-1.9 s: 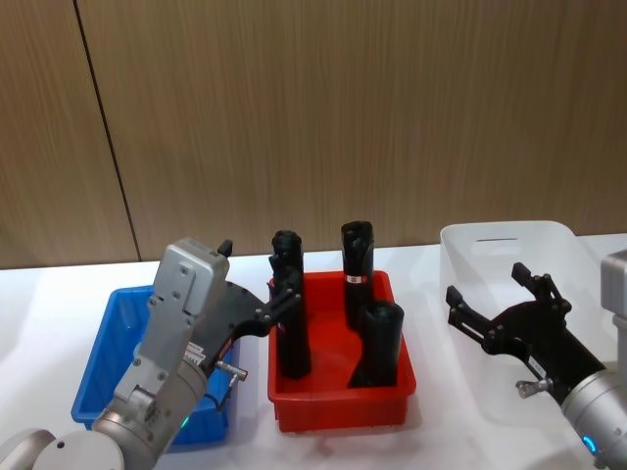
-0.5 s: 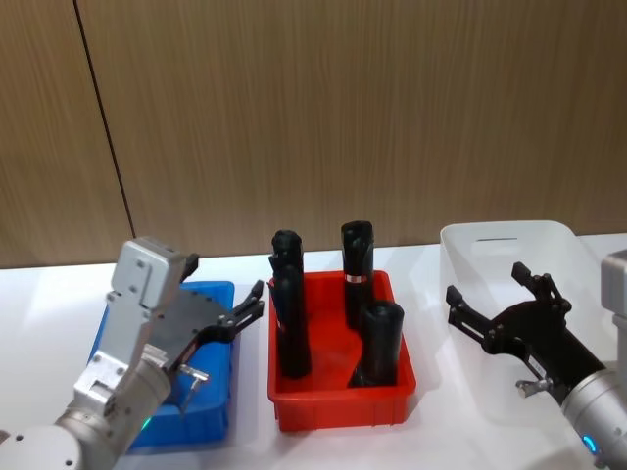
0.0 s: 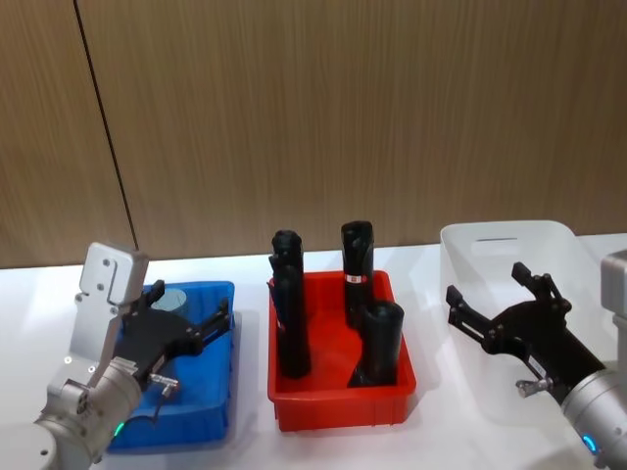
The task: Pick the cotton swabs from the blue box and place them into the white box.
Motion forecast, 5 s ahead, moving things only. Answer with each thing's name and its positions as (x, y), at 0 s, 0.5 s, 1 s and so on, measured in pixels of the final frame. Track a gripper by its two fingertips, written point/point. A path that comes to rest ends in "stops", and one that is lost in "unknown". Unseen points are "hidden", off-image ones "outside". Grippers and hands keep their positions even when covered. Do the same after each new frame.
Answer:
cotton swab jar with blue lid: (158, 370) (158, 370) (158, 370) (158, 370) (158, 370) (158, 370) (158, 370) (157, 361) (162, 339) (181, 309) (216, 297)
robot's left gripper: (159, 292)/(220, 310) (138, 323)/(198, 333) (124, 349)/(184, 353) (115, 357)/(175, 360) (110, 356)/(169, 359) (118, 356)/(174, 359) (131, 357)/(178, 360) (139, 356)/(175, 358) (140, 326)/(177, 331) (162, 292)/(198, 303) (199, 278)/(232, 295)

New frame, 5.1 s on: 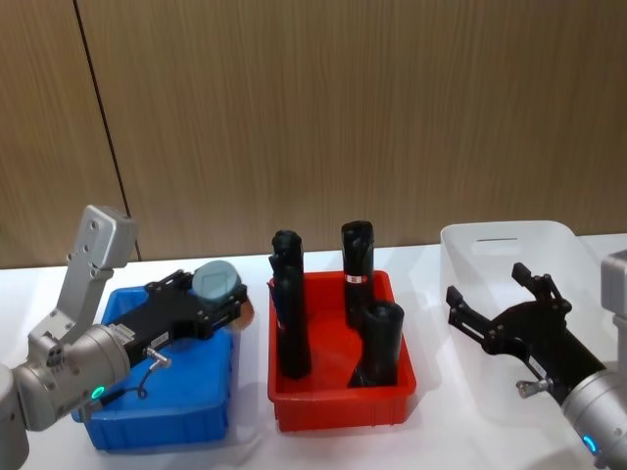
cotton swab jar with blue lid: (223, 296) (264, 305) (290, 322) (317, 339) (324, 344) stops
robot's left gripper: (208, 276)/(241, 294) (251, 282)/(278, 307) (298, 303)/(319, 336) (314, 313)/(333, 349) stops
robot's right gripper: (450, 289)/(514, 266) (450, 289)/(514, 266) (450, 289)/(514, 266) (450, 289)/(514, 266) (440, 298)/(501, 270) (414, 321)/(468, 283) (390, 358)/(433, 306) (369, 386)/(405, 327) (351, 387)/(386, 328) (325, 391)/(360, 331) (308, 384)/(344, 326)

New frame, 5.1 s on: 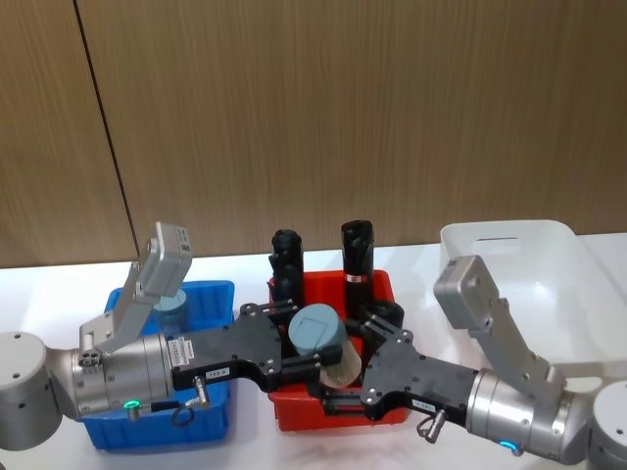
cotton swab jar with blue lid: (324, 345) (323, 346) (320, 348) (334, 341) (378, 316) (442, 281) (487, 291) (516, 332) (521, 360) (526, 366) (528, 366)
robot's left gripper: (318, 315)/(336, 352) (318, 315)/(336, 352) (315, 309)/(339, 359) (313, 307)/(339, 362) (313, 307)/(339, 362) (313, 307)/(339, 362) (313, 307)/(339, 362) (313, 307)/(339, 362) (312, 306)/(339, 361) (307, 296)/(341, 348) (297, 285)/(339, 332)
robot's right gripper: (305, 383)/(341, 325) (302, 377)/(331, 332) (303, 374)/(326, 338) (310, 369)/(334, 333) (356, 341)/(382, 309) (423, 298)/(452, 272) (480, 275)/(511, 255) (504, 278)/(538, 260) (504, 282)/(553, 259) (487, 287)/(538, 262) (464, 290)/(520, 266)

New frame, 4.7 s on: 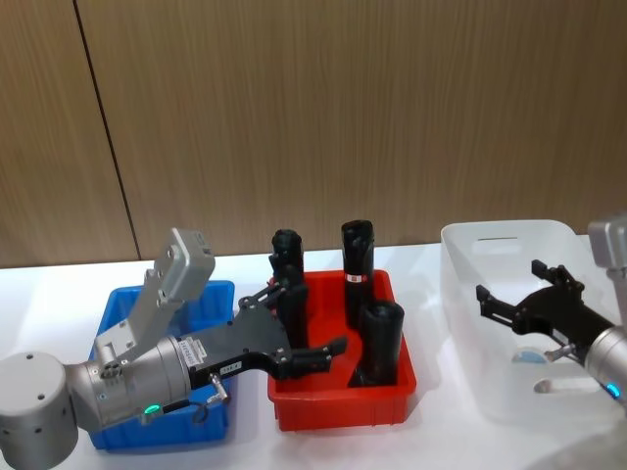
robot's left gripper: (303, 292)/(341, 342) (291, 280)/(336, 326) (275, 270)/(326, 310) (254, 259)/(311, 295) (231, 251)/(294, 281) (226, 250)/(290, 279) stops
robot's right gripper: (477, 288)/(530, 264) (457, 291)/(515, 267) (450, 289)/(513, 266) (450, 289)/(514, 266) (450, 289)/(514, 266) (450, 289)/(513, 266) (440, 298)/(500, 273) (415, 320)/(468, 290) (392, 330)/(440, 298) (378, 335)/(424, 304) (371, 339)/(416, 309)

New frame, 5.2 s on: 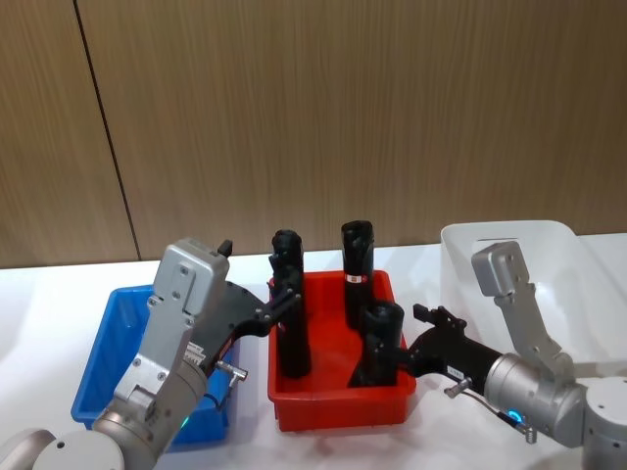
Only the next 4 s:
black garbage bag roll: (379, 346) (379, 346) (378, 341) (387, 293) (421, 257) (473, 229) (515, 211) (518, 253) (521, 300)
robot's right gripper: (368, 338)/(413, 308) (364, 329)/(399, 306) (368, 315)/(388, 302) (378, 265)/(395, 255) (429, 194)/(449, 185) (493, 163)/(514, 154) (515, 178)/(535, 171) (514, 208)/(541, 199) (507, 218)/(558, 202)

